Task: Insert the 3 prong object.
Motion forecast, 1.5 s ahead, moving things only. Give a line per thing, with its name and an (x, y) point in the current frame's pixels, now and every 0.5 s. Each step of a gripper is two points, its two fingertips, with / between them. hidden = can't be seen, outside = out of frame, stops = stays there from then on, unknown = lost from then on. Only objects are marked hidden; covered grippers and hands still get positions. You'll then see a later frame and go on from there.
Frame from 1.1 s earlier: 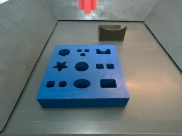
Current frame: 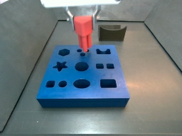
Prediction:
red three-prong peg: (84, 32) (83, 36) (81, 38) (79, 41)
robot gripper: (74, 31)/(94, 30) (73, 35)/(93, 34) (72, 37)/(91, 36) (70, 41)/(88, 40)

